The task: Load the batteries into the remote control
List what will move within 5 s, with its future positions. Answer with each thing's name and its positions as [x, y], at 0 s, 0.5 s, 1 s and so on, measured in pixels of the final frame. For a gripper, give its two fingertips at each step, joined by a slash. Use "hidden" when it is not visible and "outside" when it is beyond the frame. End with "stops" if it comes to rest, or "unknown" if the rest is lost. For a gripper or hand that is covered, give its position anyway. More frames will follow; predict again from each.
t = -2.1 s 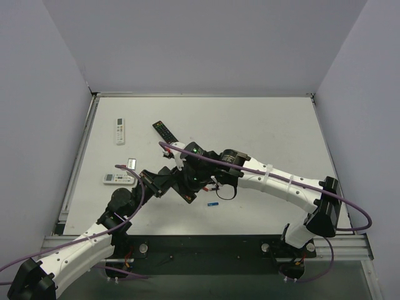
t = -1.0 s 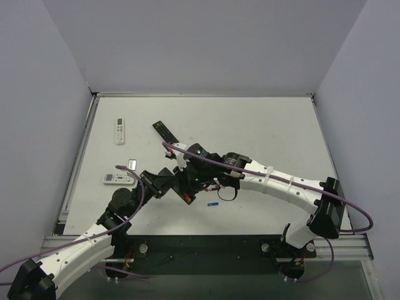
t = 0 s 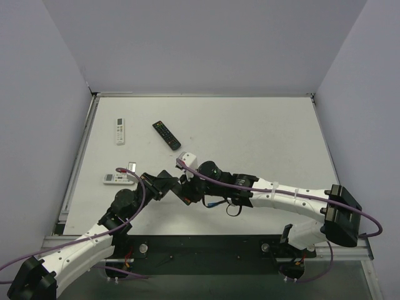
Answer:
red-orange battery: [186, 199] hidden [181, 189] [182, 189] hidden [185, 191] [186, 190] [186, 191] [185, 191] [182, 194] [181, 197]
robot's right gripper: [180, 193]/[181, 191] [179, 192]/[182, 189] [179, 193]/[184, 187] [186, 191]/[195, 181] [182, 189]/[196, 177] [179, 184]/[188, 178] [179, 185]/[186, 181] [181, 186]/[184, 184] [181, 187]/[186, 184] [192, 180]/[201, 174] [205, 186]/[211, 183]

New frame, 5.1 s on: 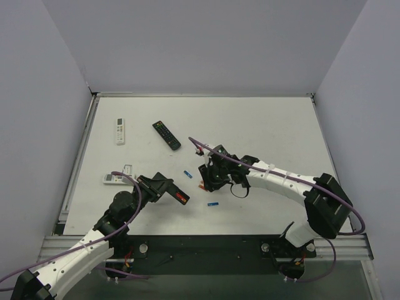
red-orange battery: [204, 188] hidden hidden hidden [193, 181] [189, 189] stops
robot's left gripper: [170, 180]/[171, 179] [170, 180]/[171, 179] [170, 180]/[171, 179] [171, 178]/[172, 178] [173, 175]/[174, 174] stops
robot's right gripper: [205, 188]/[211, 184] [204, 191]/[208, 188] [204, 191]/[207, 189] [204, 187]/[205, 186] [197, 188]/[199, 186] [193, 195]/[195, 193] [192, 196]/[194, 194] [191, 196]/[193, 194] [191, 195]/[193, 192] [189, 192]/[192, 189] [189, 192]/[191, 190]

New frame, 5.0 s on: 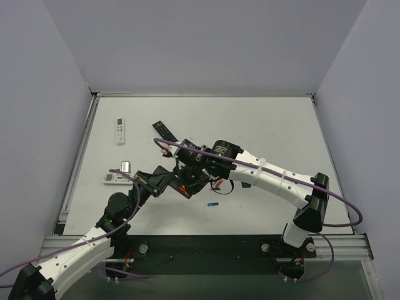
black remote with battery compartment: [173, 182] [173, 183] [174, 182] [173, 181] [172, 182] [172, 182] [173, 183] [178, 188] [181, 191] stops
red-orange battery: [184, 192] [184, 193] [184, 191] [184, 190] [182, 190] [182, 190] [182, 191] [188, 197] [190, 201] stops
red-orange battery: [186, 189] [185, 190] [186, 189] [185, 188] [183, 188] [183, 188] hidden [191, 197] stops
robot's left gripper: [174, 173]/[174, 172] [173, 173]/[174, 173] [174, 172]/[175, 171] [175, 172]/[175, 171] [171, 173]/[171, 172] [171, 174]/[171, 173] [172, 175]/[172, 173] [179, 180]/[179, 179] [182, 183]/[182, 181] stops
robot's right gripper: [189, 192]/[191, 190] [189, 193]/[191, 191] [189, 191]/[191, 189] [189, 189]/[191, 188] [186, 189]/[189, 187] [186, 190]/[190, 187] [184, 192]/[193, 183] [200, 185]/[206, 175] [207, 203]/[206, 187] [199, 206]/[198, 199] [198, 205]/[197, 200]

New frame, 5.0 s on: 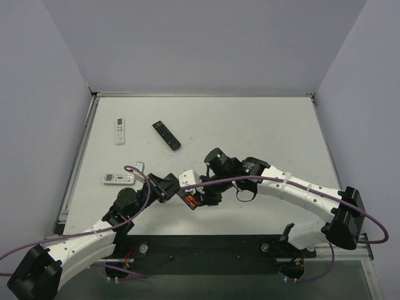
black battery cover: hidden hidden hidden [246, 181] [246, 181] [246, 181] [246, 181] [246, 181] [245, 181] [244, 183] [213, 183]
robot's right gripper: [198, 205]/[197, 200] [197, 205]/[196, 203] [195, 203]/[195, 202] [187, 195]/[187, 193] [204, 180]/[215, 170] [237, 188]/[257, 185] [239, 188]/[255, 187] [238, 185]/[249, 185] [242, 182]/[250, 183] [241, 186]/[249, 185] [211, 183]/[218, 177]

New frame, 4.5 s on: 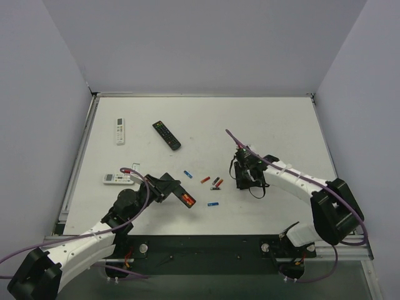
black battery cover: [244, 183] [211, 182] hidden hidden hidden hidden hidden hidden hidden hidden hidden
robot's left gripper: [178, 182]/[179, 181] [180, 180]/[181, 179] [181, 177]/[181, 176] [179, 175]/[179, 174] [177, 174]/[177, 173] stops
robot's right gripper: [240, 186]/[248, 185] [210, 184]/[216, 178] [194, 199]/[198, 191] [190, 199]/[195, 191] [191, 199]/[196, 191] [190, 198]/[195, 190] stops

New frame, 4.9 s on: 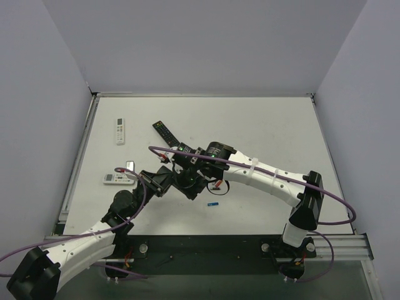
robot's left gripper: [177, 173]/[177, 172] [177, 173]/[176, 171] [177, 173]/[176, 172] [177, 173]/[177, 172] [180, 176]/[180, 175] [181, 176]/[181, 175] [181, 177]/[181, 176] stops
robot's right gripper: [189, 196]/[196, 188] [186, 198]/[195, 187] [183, 199]/[195, 183] [189, 198]/[197, 176] [199, 212]/[194, 189] [194, 210]/[188, 191] [194, 210]/[189, 193] [192, 206]/[189, 194] [192, 207]/[188, 195] [190, 205]/[187, 194] [189, 204]/[186, 190]

